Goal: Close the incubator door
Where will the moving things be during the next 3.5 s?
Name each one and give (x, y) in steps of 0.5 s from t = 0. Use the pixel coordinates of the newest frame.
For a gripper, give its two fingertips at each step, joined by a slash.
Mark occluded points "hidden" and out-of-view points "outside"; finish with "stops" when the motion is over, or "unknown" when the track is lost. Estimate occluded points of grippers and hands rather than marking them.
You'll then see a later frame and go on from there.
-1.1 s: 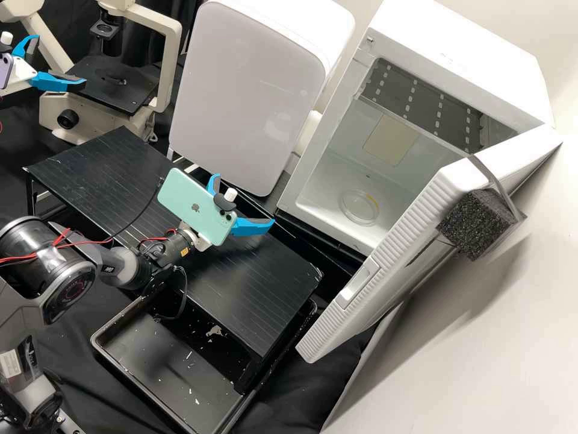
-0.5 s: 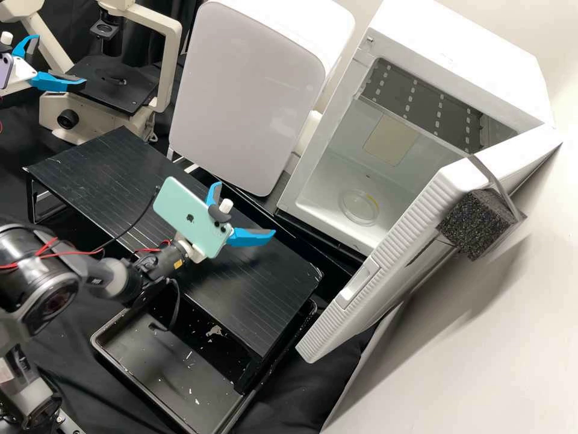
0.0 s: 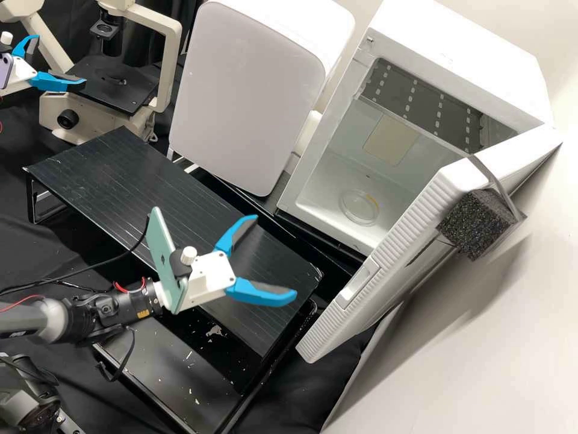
white incubator door: (424, 244) (424, 244) (424, 244) (427, 246) (430, 247) (424, 233) (412, 199) (405, 179)
robot's right gripper: (288, 293)/(246, 213) (309, 354)/(288, 259) (333, 360)/(313, 270) (336, 365)/(318, 274) (342, 369)/(323, 272) (334, 355)/(312, 256) (304, 271)/(247, 192) (283, 251)/(220, 175)

